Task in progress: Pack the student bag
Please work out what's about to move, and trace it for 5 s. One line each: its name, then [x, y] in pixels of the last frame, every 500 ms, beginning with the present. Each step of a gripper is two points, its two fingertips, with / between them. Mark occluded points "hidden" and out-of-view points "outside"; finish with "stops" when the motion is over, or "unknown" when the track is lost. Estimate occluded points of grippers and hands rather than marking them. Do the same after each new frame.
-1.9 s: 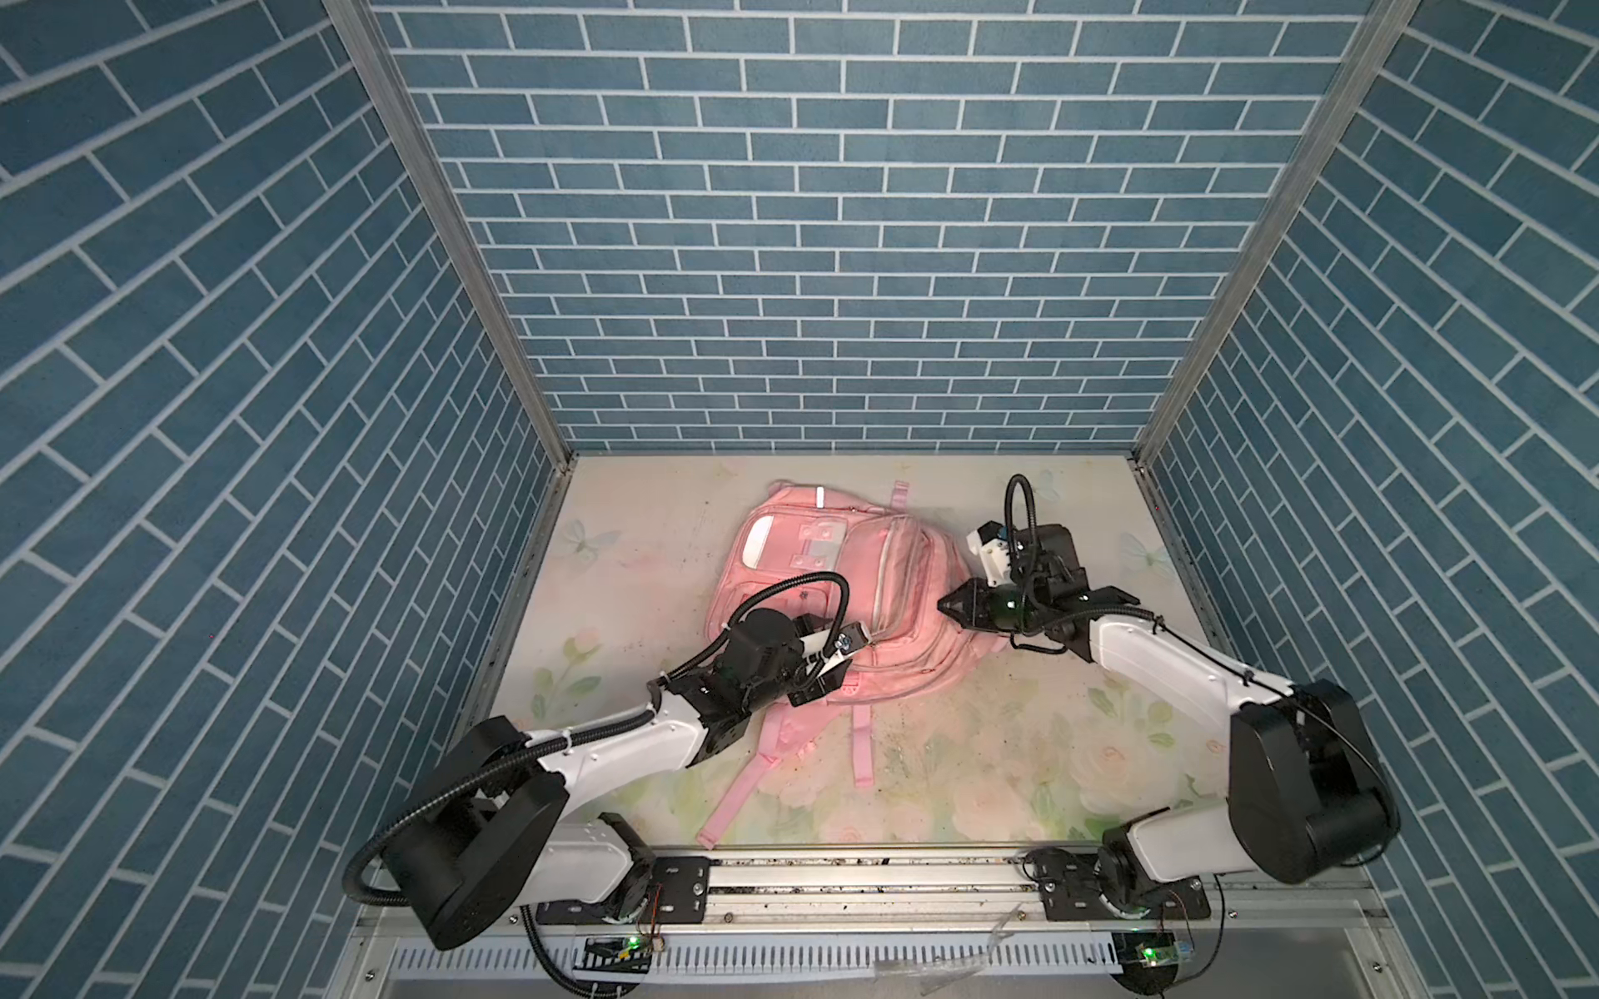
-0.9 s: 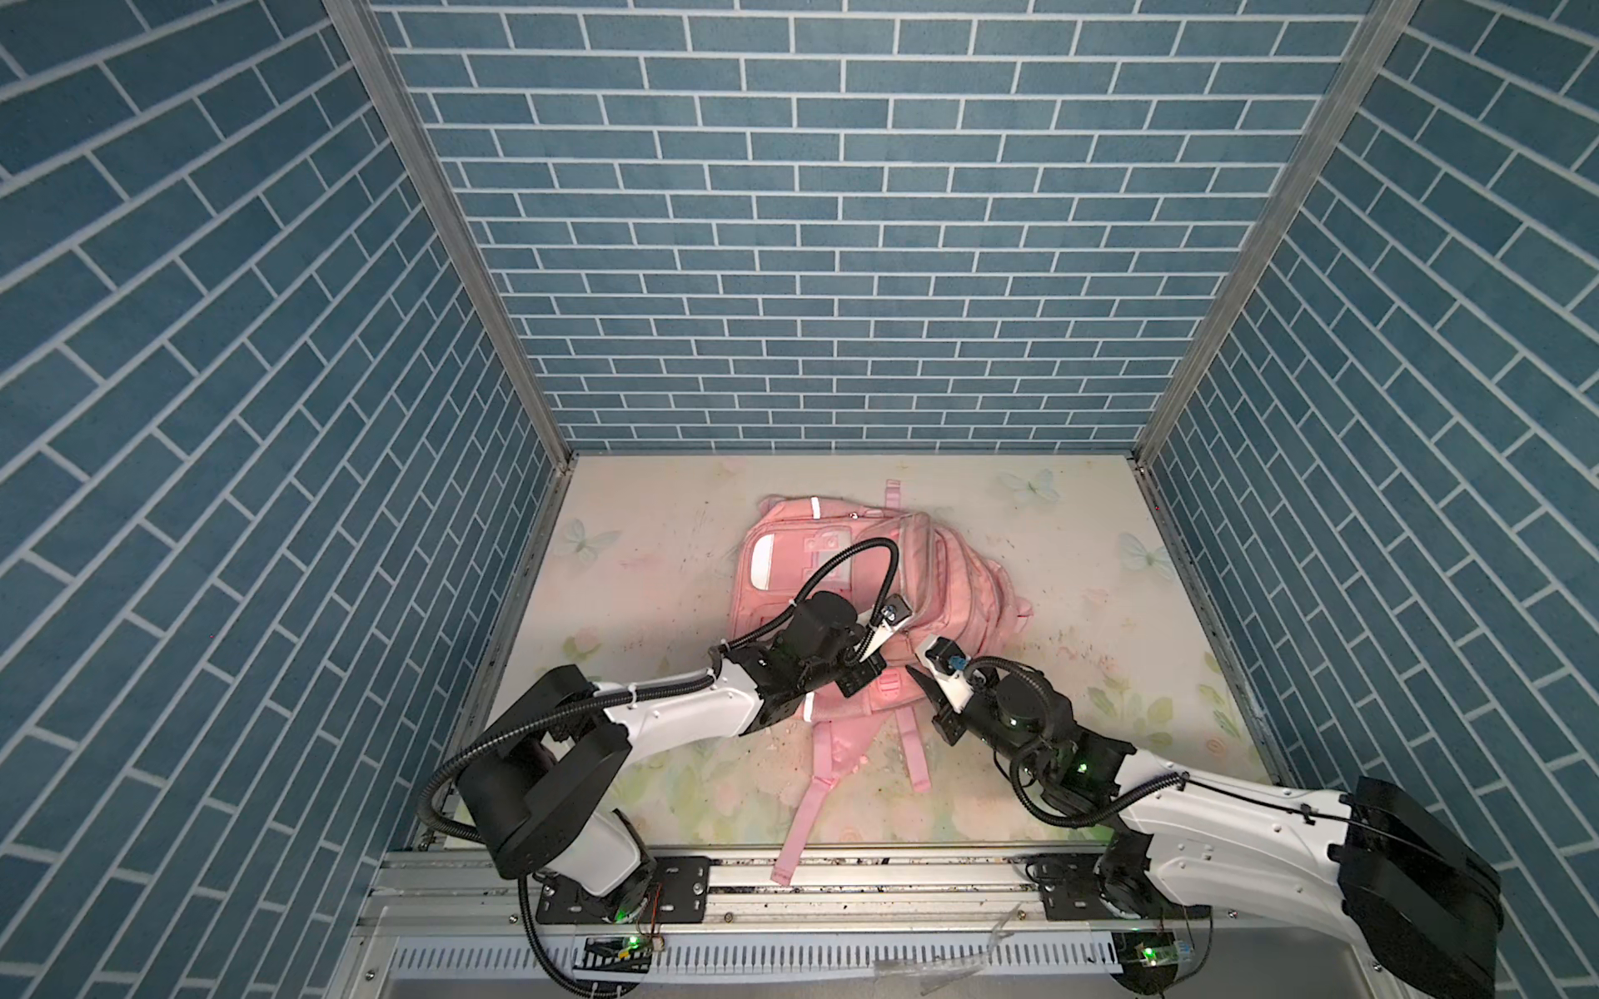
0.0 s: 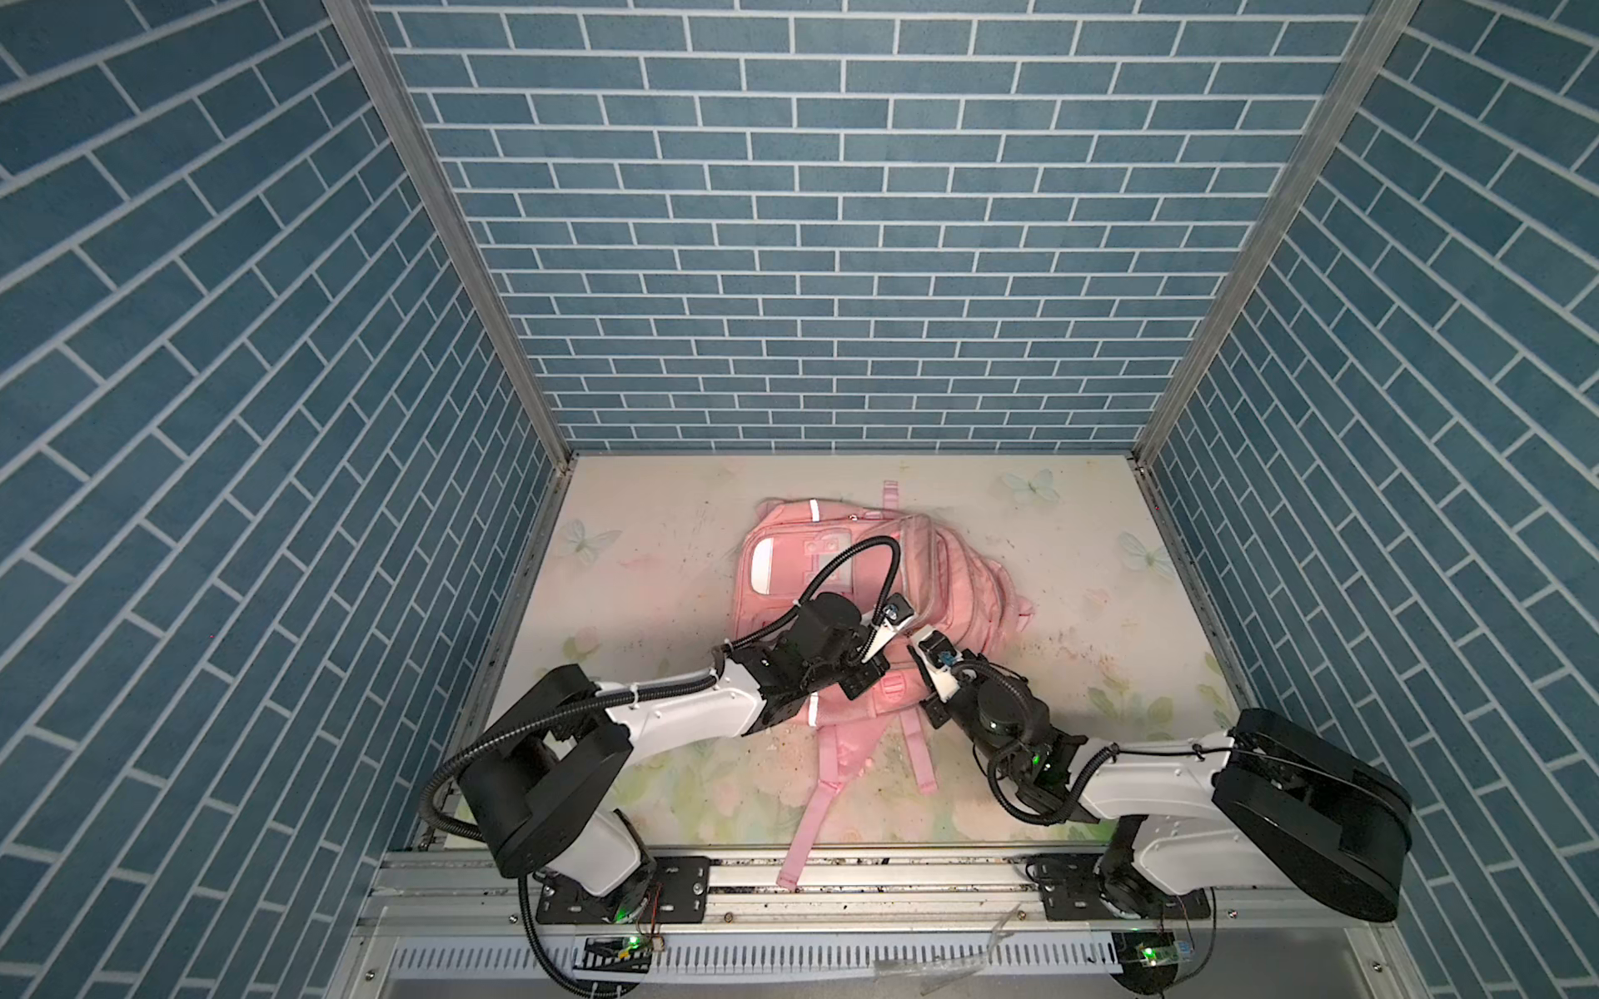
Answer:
robot's right gripper: [912, 646]/[918, 641] [927, 641]/[932, 638] [912, 656]/[929, 640] [911, 651]/[933, 636] [941, 631]/[955, 626] [933, 639]/[948, 630] stops

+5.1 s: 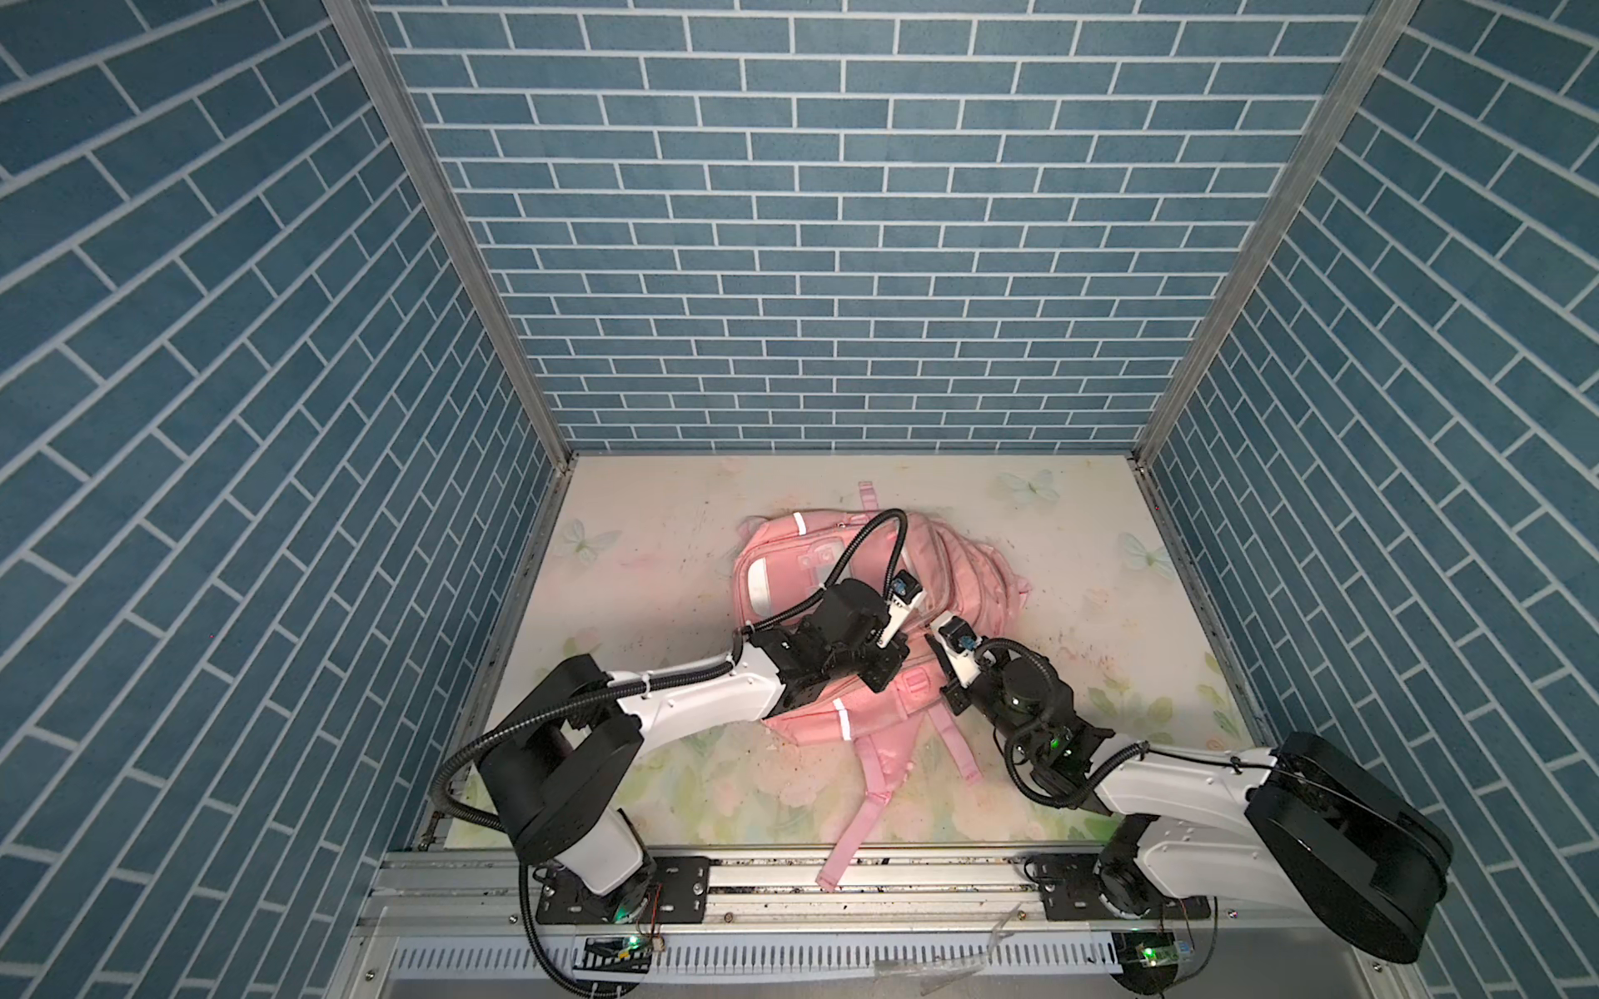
pink backpack: [867, 617] [864, 619] [842, 622] [838, 593] [834, 589] [832, 589] [832, 589] [844, 599] [852, 614] stops
robot's left gripper: [904, 639]/[906, 640] [899, 638]/[900, 640] [876, 642]/[877, 644] [798, 597]/[813, 621] [777, 618]/[817, 611] [830, 641]/[854, 621] [846, 625]/[848, 623] [803, 615]/[806, 614] [754, 610]/[785, 591] [822, 634]/[844, 615] [820, 622]/[822, 621]
robot's right gripper: [928, 636]/[936, 630] [938, 630]/[940, 628] [952, 606]/[954, 605] [910, 634]/[912, 632] [889, 636]/[890, 634] [886, 645]/[887, 643] [905, 635]/[907, 634] [930, 621]/[931, 620] [887, 646]/[888, 644] [885, 646]/[886, 644] [918, 643]/[920, 641]

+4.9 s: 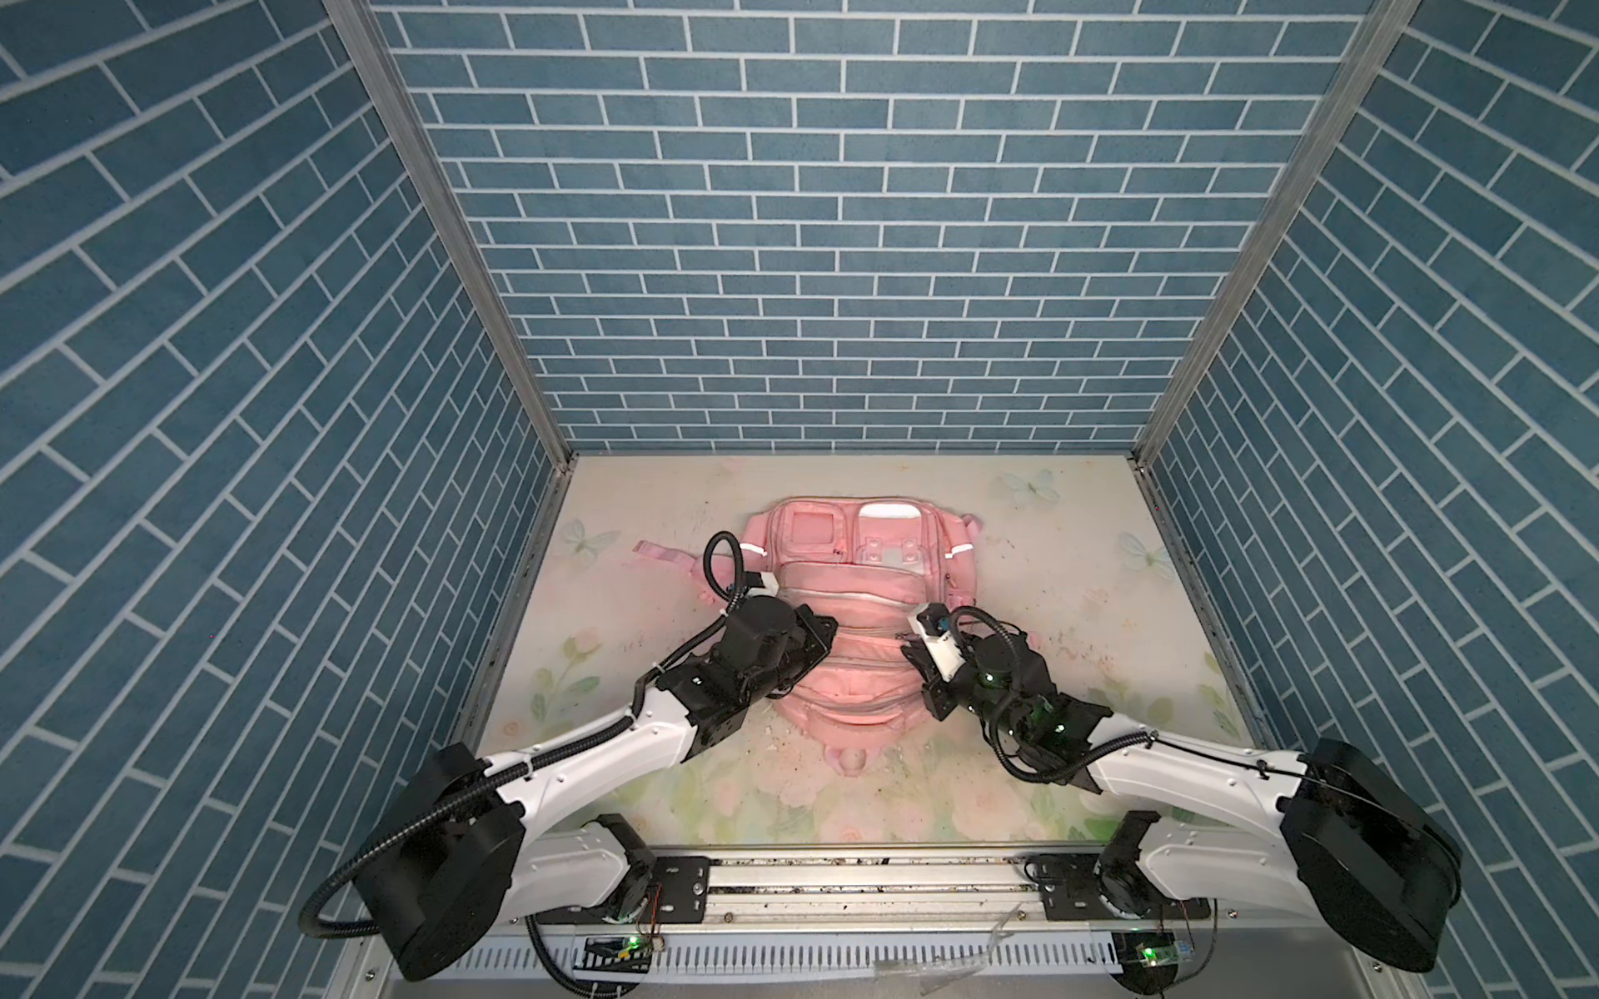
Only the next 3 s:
robot's left gripper: [832, 623]/[833, 622] [816, 625]/[817, 624] [815, 622]/[816, 621] [727, 592]/[777, 582] [606, 631]/[662, 621] [632, 588]/[686, 587] [634, 584]/[688, 584]
robot's right gripper: [906, 647]/[908, 646] [936, 631]/[937, 630] [929, 617]/[931, 616] [980, 575]/[1029, 565] [1073, 609]/[1132, 621] [1072, 592]/[1134, 601] [1069, 584]/[1130, 592]

